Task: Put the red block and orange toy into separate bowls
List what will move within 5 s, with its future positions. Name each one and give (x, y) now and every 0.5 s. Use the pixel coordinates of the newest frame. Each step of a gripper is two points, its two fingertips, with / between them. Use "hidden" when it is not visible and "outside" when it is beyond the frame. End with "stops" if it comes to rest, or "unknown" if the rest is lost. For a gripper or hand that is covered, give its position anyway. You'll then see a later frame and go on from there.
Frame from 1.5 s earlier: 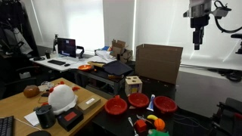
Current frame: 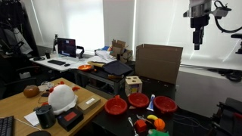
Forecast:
gripper: (199, 44)/(197, 50) (199, 44)/(197, 50) (196, 45)/(194, 50) (181, 47)/(179, 52) (160, 58)/(157, 62) (148, 72)/(144, 75) (140, 79)/(136, 83) (139, 90)/(136, 95) (141, 103)/(138, 109) (141, 109)/(135, 116) (145, 110)/(138, 118)

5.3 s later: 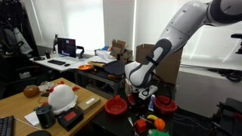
red block: (141, 126) (141, 126) (141, 126) (141, 126) (141, 126) (141, 126) (141, 124) (141, 120) (141, 117) (141, 108) (141, 97)
gripper: (147, 111)/(139, 118) (146, 115)/(138, 121) (145, 118)/(137, 124) (143, 117)/(134, 123) (144, 117)/(134, 123) (145, 121)/(136, 129) (145, 125)/(139, 131) (144, 125)/(139, 129) (145, 117)/(139, 121) (145, 109)/(140, 113) (144, 99)/(139, 102)

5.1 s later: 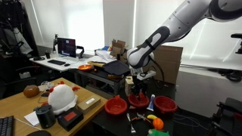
red block: (141, 96) (138, 91) (136, 92) (138, 95) (139, 98) (140, 100) stops
gripper: (144, 98)/(139, 100) (141, 91)/(136, 93) (140, 93)/(135, 95) (143, 94)/(138, 96) (143, 99)/(138, 101) (143, 98)/(136, 102) (140, 92)/(132, 96) (136, 92)/(130, 97) (135, 100)/(130, 106) (147, 103)/(144, 110) (160, 108)/(158, 116)

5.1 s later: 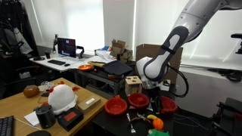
orange toy ball: (158, 124) (158, 124) (158, 124) (157, 124) (155, 123) (154, 123) (153, 123) (152, 122) (151, 116) (154, 106) (161, 101)
gripper: (161, 109)/(159, 117) (163, 111)/(160, 119) (167, 117)/(163, 126) (166, 116)/(160, 125) (163, 116)/(157, 124) (160, 116)/(153, 124) (157, 120)/(151, 125) (154, 121)/(152, 122) (153, 115)/(151, 117) (155, 105)/(154, 106) (162, 100)/(161, 101)

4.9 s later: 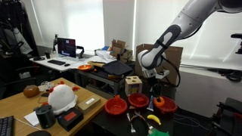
orange toy ball: (159, 101) (165, 99) (165, 101) (164, 101) (162, 100) (163, 101) (165, 102) (167, 104) stops
gripper: (160, 100)/(159, 102) (166, 98)/(165, 99) (169, 99)/(167, 101) (164, 101)/(163, 102) (163, 98)/(162, 100) (163, 97)/(160, 100) (161, 91)/(155, 98) (158, 89)/(152, 96) (154, 83)/(147, 88) (158, 78)/(151, 81) (161, 71)/(155, 73)

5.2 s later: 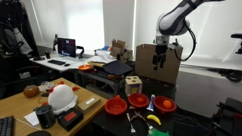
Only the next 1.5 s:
gripper: (161, 68)/(156, 70) (165, 60)/(161, 62) (173, 50)/(168, 51) (174, 47)/(168, 48)

